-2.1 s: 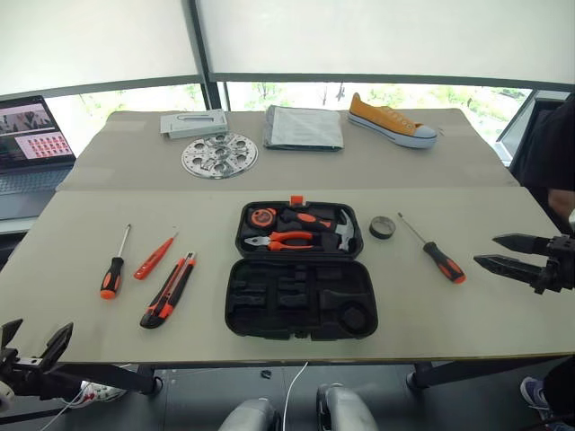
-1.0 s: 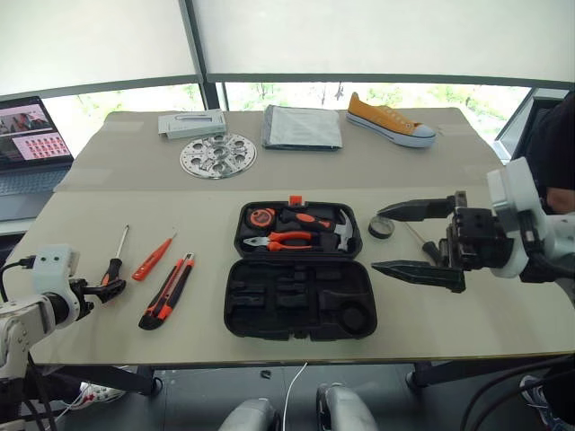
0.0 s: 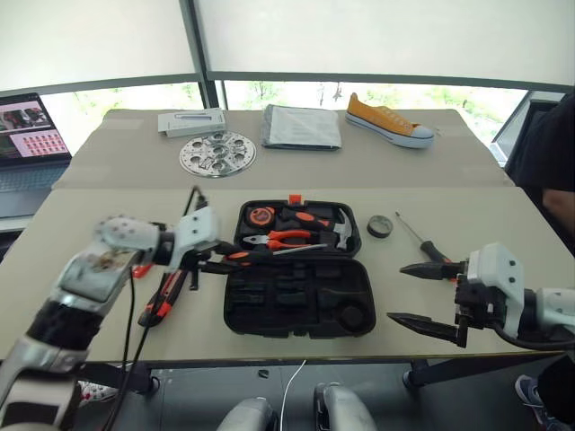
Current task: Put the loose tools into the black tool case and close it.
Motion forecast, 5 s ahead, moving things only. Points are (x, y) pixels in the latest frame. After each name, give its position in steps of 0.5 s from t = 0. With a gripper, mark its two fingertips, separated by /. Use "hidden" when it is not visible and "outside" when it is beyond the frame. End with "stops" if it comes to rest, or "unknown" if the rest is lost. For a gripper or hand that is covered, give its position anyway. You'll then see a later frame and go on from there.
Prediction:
black and orange flathead screwdriver: (265, 254) (276, 261) (278, 268) (280, 275) (280, 268) (282, 268) (287, 267) (284, 268) (279, 268) stops
black and orange Phillips screwdriver: (434, 253) (436, 253) (437, 254) (438, 254) (438, 254) (438, 255) (443, 257) (439, 254) (438, 246) (434, 227) (368, 255)
orange and black utility knife: (166, 291) (168, 290) (169, 290) (169, 289) (170, 289) (171, 289) (177, 286) (172, 288) (167, 291) stops
left gripper: (249, 252)/(244, 268) (258, 255)/(253, 269) (261, 263)/(257, 276) (265, 271)/(261, 283) (273, 251)/(267, 278) (279, 258)/(277, 263) (284, 263)/(280, 268) (268, 214)/(272, 249) (272, 236)/(270, 279) (261, 253)/(257, 299) (252, 259)/(246, 305)
right gripper: (399, 270)/(386, 314) (398, 267)/(383, 312) (397, 263)/(381, 307) (396, 259)/(378, 303) (393, 260)/(376, 303) (391, 261)/(374, 305) (390, 265)/(372, 308) (468, 260)/(437, 281) (461, 253)/(433, 264) (451, 235)/(436, 242) (386, 254)/(382, 267)

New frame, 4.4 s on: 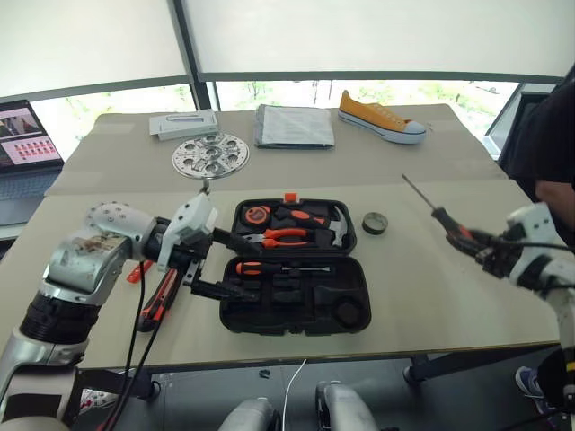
black and orange Phillips screwdriver: (447, 221) (381, 249) (316, 277) stops
orange voltage tester pen: (147, 262) hidden hidden (149, 259) (151, 259) (150, 259) (148, 261) (150, 259) (153, 257) (152, 257) (200, 260)
left gripper: (262, 252)/(259, 297) (253, 258)/(248, 304) (244, 263)/(238, 311) (249, 259)/(243, 305) (251, 258)/(244, 304) (251, 257)/(245, 303) (232, 259)/(233, 301) (143, 266)/(168, 295) (108, 261)/(136, 278) (147, 246)/(162, 256) (203, 252)/(205, 261)
right gripper: (464, 231)/(447, 237) (399, 251)/(393, 262) (334, 270)/(339, 287) (330, 268)/(332, 289) (321, 259)/(317, 279) (307, 274)/(306, 281) (312, 261)/(310, 273) (329, 225)/(323, 258) (328, 233)/(319, 278) (335, 243)/(324, 288) (348, 253)/(336, 298)

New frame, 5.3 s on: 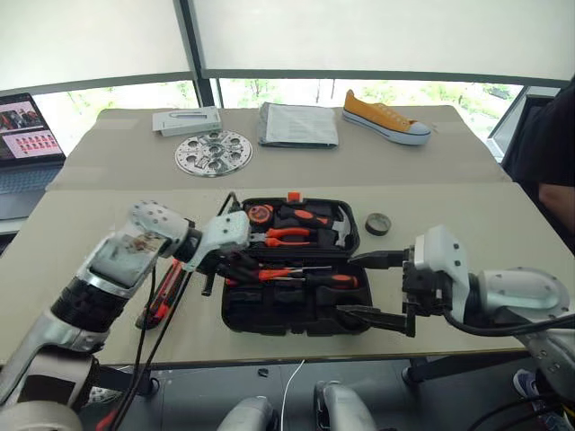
orange voltage tester pen: (260, 276) (264, 286) (269, 286) (267, 286) (268, 286) (265, 287) (263, 288) stops
left gripper: (260, 267)/(257, 279) (263, 277)/(261, 290) (268, 268)/(254, 301) (274, 268)/(268, 280) (274, 282)/(271, 287) (274, 283)/(271, 288) (273, 283)/(270, 287) (268, 283)/(264, 287) (262, 282)/(259, 287) (256, 282)/(253, 288) (169, 289)/(188, 307)
right gripper: (347, 260)/(336, 307) (347, 260)/(333, 305) (347, 260)/(332, 304) (347, 262)/(332, 305) (348, 260)/(332, 303) (349, 260)/(333, 303) (345, 260)/(331, 302) (345, 260)/(331, 303) (346, 261)/(331, 304) (345, 261)/(331, 303) (327, 254)/(319, 299)

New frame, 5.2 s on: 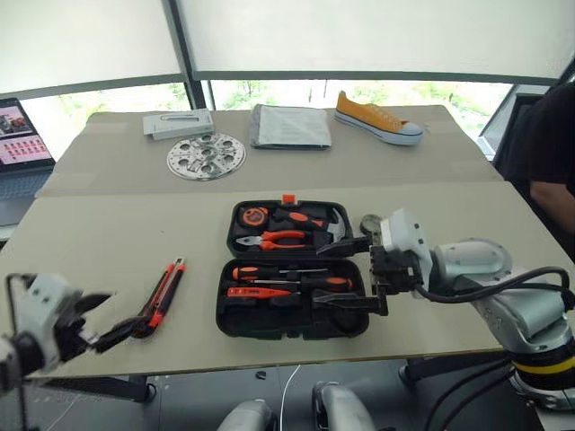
orange and black utility knife: (159, 299) (165, 293) (197, 297) (242, 299) (277, 305) (273, 309) (275, 313) stops
left gripper: (113, 294)/(147, 319) (128, 286)/(163, 301) (182, 288)/(199, 307) (232, 287)/(234, 310) (271, 291)/(261, 315) (269, 295)/(258, 319) (272, 274)/(252, 310) (265, 294)/(259, 305) (268, 306)/(263, 311) (266, 289)/(263, 300) (255, 216)/(258, 252)
right gripper: (316, 251)/(312, 299) (311, 260)/(310, 307) (325, 270)/(319, 318) (341, 279)/(331, 327) (354, 286)/(340, 334) (358, 283)/(341, 328) (357, 280)/(340, 324) (356, 281)/(340, 325) (356, 280)/(340, 324) (369, 276)/(353, 319) (417, 255)/(399, 291)

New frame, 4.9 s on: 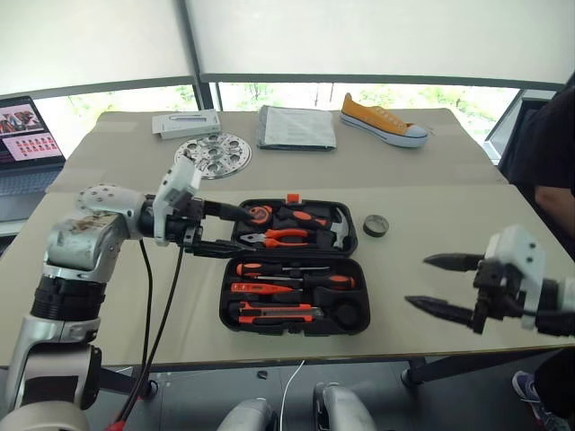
black and orange flathead screwdriver: (274, 269) (272, 269) (270, 268) (270, 268) (274, 268) (274, 268) (274, 268) (274, 268) (269, 275) (266, 278) (271, 285)
black and orange Phillips screwdriver: (315, 281) (313, 280) (311, 279) (312, 279) (315, 279) (316, 279) (316, 279) (316, 279) (315, 286) (305, 293) (312, 297)
orange voltage tester pen: (262, 288) (260, 288) (257, 288) (258, 288) (262, 287) (262, 286) (262, 286) (262, 286) (254, 288) (252, 298) (257, 306)
orange and black utility knife: (275, 313) (273, 313) (271, 313) (271, 312) (274, 312) (274, 312) (275, 312) (275, 312) (269, 309) (262, 325) (270, 333)
black tape roll: (376, 225) (373, 223) (374, 222) (382, 233) (358, 288) (349, 308) (348, 311) (348, 312) (350, 311) (336, 328) (347, 332)
black tool case: (295, 269) (292, 269) (290, 268) (290, 268) (295, 268) (295, 268) (295, 268) (295, 268) (291, 273) (285, 280) (291, 286)
left gripper: (253, 215)/(256, 251) (261, 219)/(264, 260) (265, 221)/(268, 265) (269, 232)/(267, 277) (274, 253)/(265, 303) (273, 256)/(263, 305) (222, 261)/(222, 279) (225, 272)/(223, 279) (218, 298)/(217, 304) (204, 289)/(205, 293) (212, 298)/(211, 304)
right gripper: (423, 260)/(404, 298) (393, 233)/(380, 263) (373, 220)/(366, 237) (375, 236)/(370, 245) (353, 294)/(348, 306) (341, 302)/(346, 337) (383, 271)/(384, 282) (365, 268)/(365, 273) (368, 297)/(368, 304) (383, 303)/(383, 306) (377, 301)/(377, 306)

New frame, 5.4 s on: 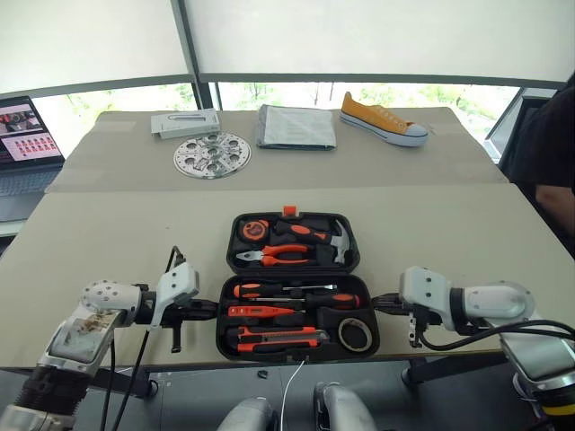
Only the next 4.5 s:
black and orange flathead screwdriver: (275, 290) (275, 290) (272, 290) (270, 290) (271, 290) (277, 261) (279, 251) (281, 253) hidden hidden
black and orange Phillips screwdriver: (317, 301) (317, 301) (315, 300) (314, 300) (313, 300) (317, 268) (318, 255) (322, 260) hidden hidden
orange voltage tester pen: (261, 312) (262, 312) (260, 312) (259, 312) (259, 312) (268, 281) (270, 266) (272, 270) hidden hidden
orange and black utility knife: (277, 339) (277, 339) (274, 340) (273, 340) (274, 339) (282, 303) (285, 286) (286, 291) hidden hidden
black tape roll: (355, 335) (354, 335) (352, 335) (351, 335) (349, 333) (353, 296) (353, 277) (356, 286) hidden hidden
black tool case: (296, 290) (296, 290) (293, 289) (292, 289) (292, 288) (297, 248) (301, 235) (306, 251) (309, 265) (312, 276)
left gripper: (218, 305)/(217, 313) (211, 254)/(224, 264) (217, 231)/(235, 239) (226, 238)/(241, 245) (226, 237)/(230, 242) (229, 209)/(231, 214) (231, 209)/(232, 215) (206, 222)/(218, 238) (213, 226)/(223, 240) (240, 226)/(242, 230)
right gripper: (372, 300)/(373, 306) (379, 257)/(367, 276) (377, 228)/(355, 245) (362, 232)/(344, 241) (351, 234)/(347, 240) (357, 202)/(354, 208) (365, 204)/(362, 209) (400, 212)/(392, 218) (389, 266)/(384, 271) (365, 314)/(364, 319)

